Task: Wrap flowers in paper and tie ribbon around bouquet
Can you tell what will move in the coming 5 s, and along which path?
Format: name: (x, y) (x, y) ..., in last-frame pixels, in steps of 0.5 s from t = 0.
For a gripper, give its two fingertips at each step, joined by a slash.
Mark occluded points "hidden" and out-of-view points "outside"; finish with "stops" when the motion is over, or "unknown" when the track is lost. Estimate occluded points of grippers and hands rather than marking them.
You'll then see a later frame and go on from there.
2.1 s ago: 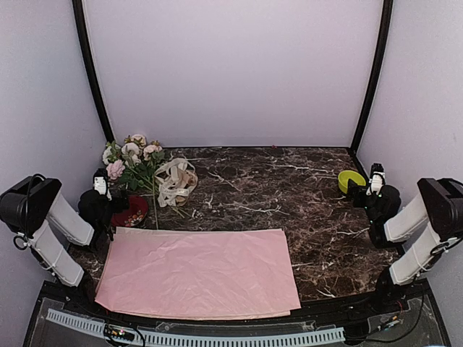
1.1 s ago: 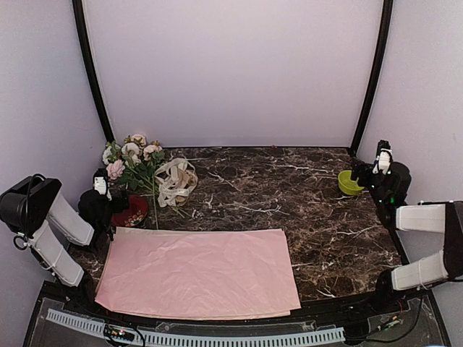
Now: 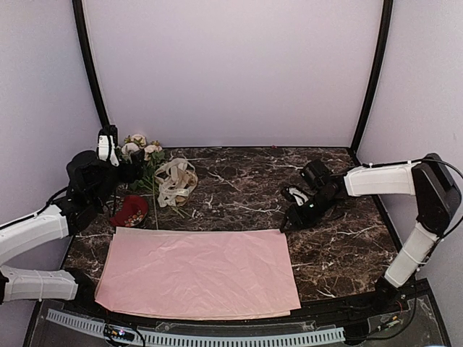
pink wrapping paper: (198, 273) (198, 273) (197, 273) (198, 270) (235, 178) (256, 146) (253, 192) (250, 227) (252, 233) (253, 240) (252, 241)
robot's left gripper: (119, 151)/(143, 151) (146, 186)/(167, 188) (149, 207)/(169, 209) (150, 212)/(170, 215) (142, 190)/(163, 193) (140, 185)/(163, 190) (165, 193)/(181, 195) (197, 224)/(209, 221) (226, 223)/(230, 222) (215, 222)/(215, 222) (211, 227)/(211, 227)
robot's right gripper: (282, 230)/(291, 229) (280, 240)/(289, 240) (275, 237)/(279, 238) (271, 227)/(271, 227) (299, 108)/(299, 108) (285, 94)/(285, 94) (238, 213)/(239, 212) (216, 269)/(216, 268) (214, 274)/(214, 273) (241, 214)/(253, 195) (325, 211)/(349, 220)

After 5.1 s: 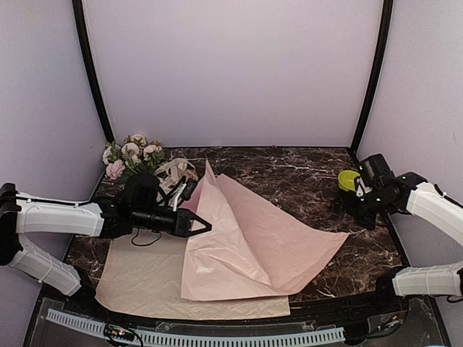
pink wrapping paper: (252, 241) (252, 239) (265, 216) (271, 138) (268, 174) (265, 213) (271, 229) (275, 231) (273, 228) (270, 221) (268, 220)
robot's left gripper: (210, 228)/(211, 228) (210, 226)/(211, 227) (217, 191)/(218, 191) (203, 123)/(203, 123) (209, 206)/(209, 206) (206, 225)/(206, 225) (205, 230)/(207, 230) (200, 225)/(209, 228) (207, 191)/(218, 196) (201, 206)/(210, 213) (199, 190)/(210, 199)
robot's right gripper: (329, 210)/(354, 222) (327, 237)/(340, 248) (332, 185)/(333, 185) (353, 100)/(354, 101) (348, 198)/(349, 198) (352, 222)/(355, 224) (350, 178)/(364, 187) (321, 225)/(337, 228) (316, 230)/(333, 231) (314, 213)/(330, 214) (313, 203)/(329, 202)

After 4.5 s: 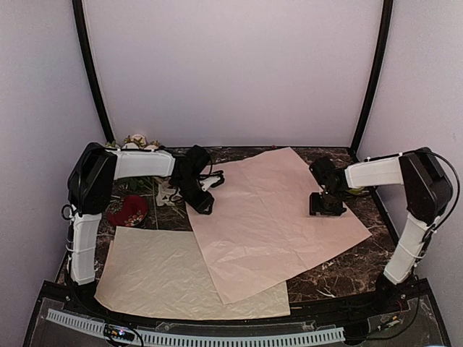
peach rose stem: (152, 171) (152, 171) (152, 171) (153, 170) (155, 169) (135, 147) (131, 107) (200, 73) (234, 84) (266, 111) (274, 153)
tan satin ribbon: hidden (178, 184) (178, 184) (178, 184) (178, 184) (173, 182) (171, 194) stops
robot's left gripper: (201, 206)/(210, 214) (196, 184)/(208, 192) (147, 177)/(155, 174) (149, 188)/(155, 186) (153, 193)/(154, 193) (134, 167)/(135, 167) (132, 133)/(133, 133) (201, 126)/(202, 126) (217, 141)/(218, 144) (186, 151)/(203, 153) (172, 164)/(190, 164)
robot's right gripper: (314, 212)/(330, 213) (312, 200)/(328, 199) (303, 176)/(318, 177) (301, 183)/(316, 183) (301, 185)/(316, 184) (299, 186)/(314, 185) (286, 176)/(300, 174) (216, 127)/(225, 123) (204, 122)/(204, 122) (262, 145)/(263, 145) (276, 183)/(278, 183)

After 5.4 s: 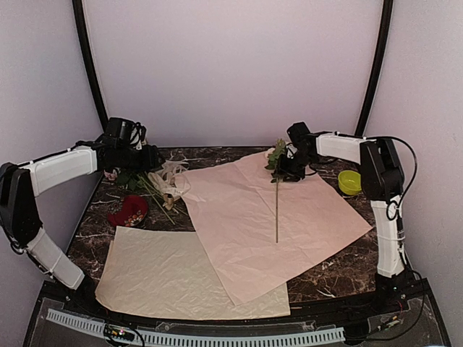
single white rose stem: (140, 174) (140, 174) (140, 174) (140, 174) (141, 174) (142, 175) (142, 180) (141, 188) stops
robot's left gripper: (150, 165)/(164, 160) (127, 178)/(136, 170) (135, 178)/(142, 173) (144, 186)/(148, 183) (145, 182)/(150, 178) (147, 185)/(152, 183) (145, 185)/(147, 184) (142, 193)/(143, 192) (134, 194)/(143, 190) (136, 191)/(141, 189) (132, 189)/(140, 185)
robot's right gripper: (274, 176)/(284, 180) (283, 172)/(294, 175) (284, 181)/(294, 183) (284, 185)/(294, 187) (285, 188)/(295, 189) (285, 189)/(295, 190) (285, 189)/(295, 190) (284, 191)/(295, 192) (282, 192)/(293, 193) stops

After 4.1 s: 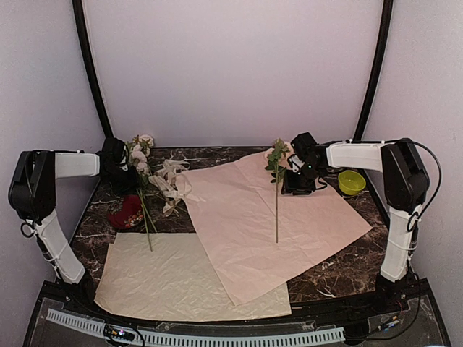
white rose stem with buds: (134, 172) (134, 172) (134, 172) (134, 172) (134, 172) (134, 172) (131, 167) (127, 161) (123, 155) (114, 116) (120, 125)
single white rose stem: (142, 191) (142, 191) (142, 191) (142, 191) (142, 191) (142, 191) (139, 187) (135, 183) (132, 178) (122, 149) (133, 158)
robot's left gripper: (133, 189)/(142, 185) (136, 191)/(140, 189) (126, 184)/(133, 180) (129, 186)/(133, 183) (119, 152)/(124, 148) (123, 169)/(126, 167) (129, 174)/(132, 172) (132, 176)/(134, 175) (122, 162)/(123, 161) (106, 117)/(107, 116) (119, 137)/(120, 136)
robot's right gripper: (282, 192)/(293, 194) (282, 193)/(293, 194) (282, 195)/(293, 195) (282, 196)/(293, 197) (282, 198)/(293, 198) (282, 201)/(293, 201) (282, 202)/(293, 202) (282, 202)/(293, 202) (282, 203)/(293, 203) (280, 192)/(290, 192) (224, 159)/(232, 160)

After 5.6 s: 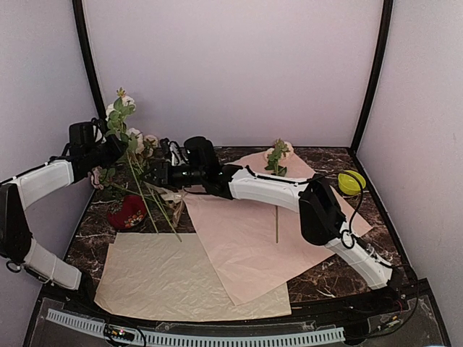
white rose stem with buds: (127, 137) (134, 143) (141, 150) (148, 133) (263, 99) (266, 151) (262, 164) (260, 168) (262, 164) (286, 146) (276, 145)
single white rose stem: (145, 171) (147, 181) (149, 190) (150, 197) (160, 188) (159, 194) (159, 194) (159, 194) (158, 192) (136, 177) (125, 162)
cream ribbon: (168, 185) (169, 188) (171, 192) (172, 194) (175, 190) (174, 191) (174, 192) (174, 192) (174, 192) (172, 193) (170, 192)
tan satin ribbon: (176, 208) (179, 211) (181, 213) (182, 215) (202, 200) (210, 215) (210, 218) (210, 218) (210, 218) (216, 216) (216, 220)
robot's left gripper: (126, 146)/(127, 145) (131, 147)/(132, 145) (131, 150)/(132, 149) (125, 157)/(137, 149) (124, 168)/(136, 160) (124, 169)/(136, 162) (131, 176)/(143, 167) (129, 187)/(142, 179) (137, 184)/(137, 184) (110, 162)/(111, 162) (102, 146)/(103, 146)
robot's right gripper: (141, 178)/(149, 180) (138, 191)/(145, 194) (141, 195)/(141, 195) (153, 179)/(153, 179) (252, 152)/(253, 152) (266, 199)/(267, 199) (261, 205)/(262, 205) (259, 205)/(260, 205) (259, 205)/(260, 205) (279, 188)/(280, 189) (274, 191)/(274, 191)

